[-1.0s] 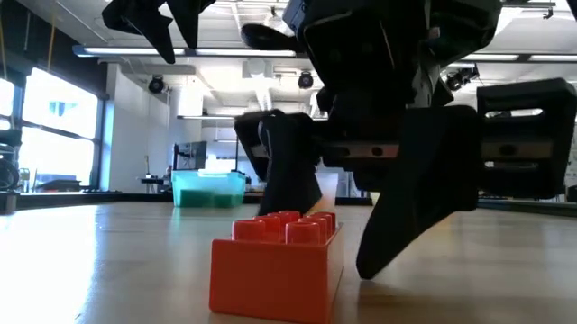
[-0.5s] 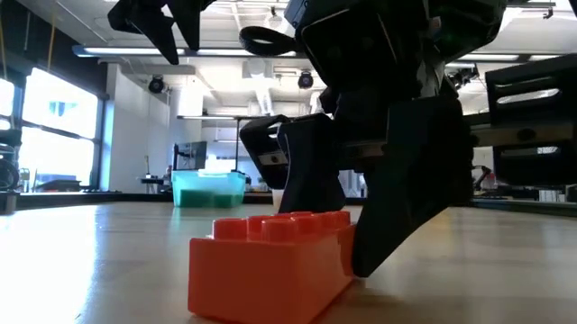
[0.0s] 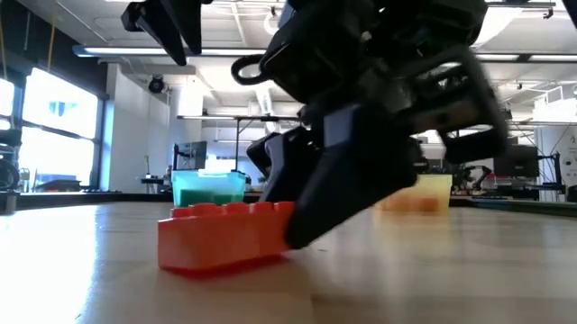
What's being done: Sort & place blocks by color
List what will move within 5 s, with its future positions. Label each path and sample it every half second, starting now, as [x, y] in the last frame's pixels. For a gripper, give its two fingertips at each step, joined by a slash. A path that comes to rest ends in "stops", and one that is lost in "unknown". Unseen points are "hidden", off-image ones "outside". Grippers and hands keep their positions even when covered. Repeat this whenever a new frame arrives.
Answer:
red toy block: [227, 237] [238, 201] [256, 151] [345, 126] [391, 161] [402, 184] [408, 197] stops
robot's left gripper: [185, 65]/[198, 56] [193, 60]/[199, 55] [201, 65]/[203, 64] [201, 70]/[203, 71] [202, 73]/[204, 75] [201, 76]/[204, 74] [213, 72]/[216, 59] [185, 84]/[185, 68] [165, 108]/[162, 93] [156, 86]/[146, 68] [154, 84]/[145, 65]
robot's right gripper: [295, 254]/[269, 252] [270, 211]/[270, 209] [268, 160]/[275, 160] [342, 129]/[353, 128] [388, 160]/[399, 158] [398, 174]/[409, 171] [393, 162]/[408, 158] [361, 94]/[376, 101] [350, 51]/[363, 65] [354, 36]/[366, 51] outside/[429, 3]

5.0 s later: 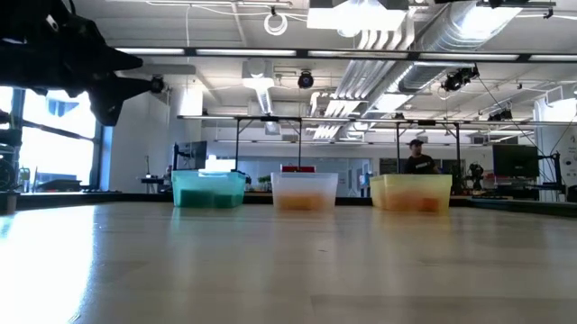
robot's right gripper: outside/[429, 3] outside/[443, 19] [442, 73]/[435, 92] [441, 105]/[434, 122] [438, 113]/[434, 129] stops

